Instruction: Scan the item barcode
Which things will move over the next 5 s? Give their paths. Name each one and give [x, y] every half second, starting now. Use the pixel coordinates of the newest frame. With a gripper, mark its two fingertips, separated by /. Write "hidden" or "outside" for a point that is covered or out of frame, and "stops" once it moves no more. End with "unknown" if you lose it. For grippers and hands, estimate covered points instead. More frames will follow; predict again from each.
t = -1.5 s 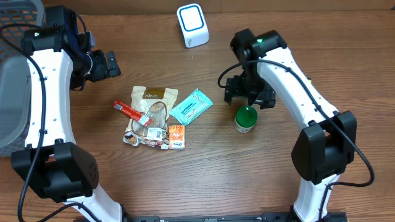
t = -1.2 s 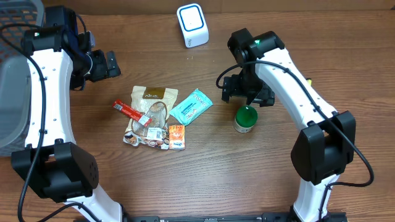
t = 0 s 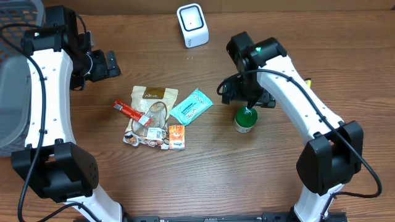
white jar with green lid: [245, 119] [245, 119] [245, 119] [245, 119] [245, 119] [245, 119] [245, 119] [245, 119] [245, 119] [247, 122] [239, 126]
robot's right gripper: [230, 105]/[261, 107] [230, 114]/[260, 116] [232, 114]/[261, 117] [233, 117]/[259, 120] [233, 118]/[259, 120] [234, 119]/[259, 121] [234, 120]/[259, 123] [234, 120]/[258, 123] [234, 122]/[258, 125] [238, 125]/[256, 127] [229, 126]/[247, 131]

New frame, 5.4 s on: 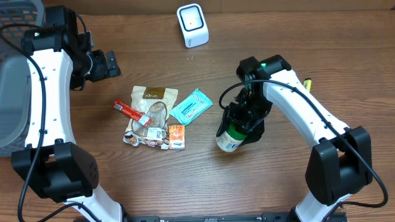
white jar with green lid: [231, 138] [226, 142] [224, 144] [223, 143] [222, 143] [222, 142] [230, 127] [238, 97] hidden hidden [204, 12]
robot's right gripper: [220, 137]/[238, 145] [214, 141]/[232, 151] [211, 142]/[228, 154] [209, 141]/[226, 153] [209, 140]/[226, 153] [209, 139]/[226, 152] [218, 125]/[236, 132] [228, 97]/[246, 99] [225, 57]/[245, 57] [206, 36]/[224, 35] [195, 12]/[212, 9]

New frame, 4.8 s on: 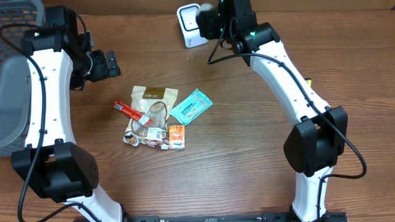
white jar with green lid: [207, 14] [200, 9] [193, 5] [193, 10] [193, 7] [194, 4] [215, 13] [262, 44] [308, 75] [326, 93] [324, 102]
robot's right gripper: [200, 19]/[218, 16] [189, 14]/[205, 10] [187, 9]/[202, 5] [186, 6]/[202, 2] [187, 9]/[202, 5] [186, 0]/outside outside [252, 22]/[270, 26] [314, 68]/[331, 78] [315, 99]/[330, 110] [319, 91]/[340, 106]

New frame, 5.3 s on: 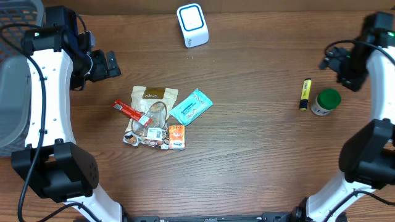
small orange packet: [177, 137] [177, 137] [177, 137] [177, 137] [177, 137] [175, 137] [174, 138] [174, 138] [176, 139] [183, 137] [198, 130]
robot's right gripper: [318, 69]/[339, 83] [236, 82]/[259, 87] [194, 124]/[210, 123] [180, 138]/[191, 137] [181, 136]/[189, 135] [182, 138]/[187, 138] [178, 138]/[186, 138] [180, 139]/[186, 139] [183, 139]/[185, 139] [184, 141]/[184, 141] [188, 126]/[188, 126]

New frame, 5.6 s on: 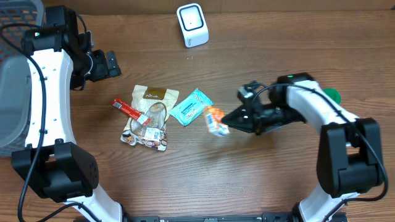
small orange packet: [217, 121] [218, 126] [218, 126] [218, 127] [218, 127] [218, 126] [217, 124] [217, 119] [221, 101] [230, 58] [227, 0]
robot's right gripper: [223, 122]/[223, 122] [225, 126]/[225, 126] [225, 126]/[225, 126] [225, 126]/[225, 126] [225, 126]/[225, 126] [225, 126]/[225, 126] [224, 124]/[224, 124] [222, 117]/[222, 117] [226, 104]/[226, 104] [240, 51]/[240, 51] outside

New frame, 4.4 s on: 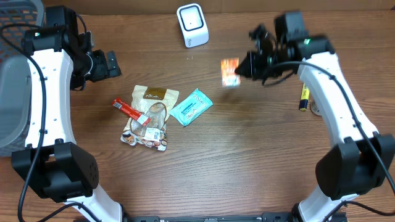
small orange packet: [230, 73] [227, 0] hidden hidden hidden hidden hidden [235, 1] [268, 62] [283, 105] [286, 110]
robot's right gripper: [238, 68]/[238, 68] outside outside [197, 13]/[197, 13] [196, 7]/[196, 7] [196, 19]/[196, 19] [201, 14]/[201, 14] [255, 8]/[255, 8] [288, 69]/[288, 69] [288, 103]/[288, 103] [291, 103]/[294, 103]

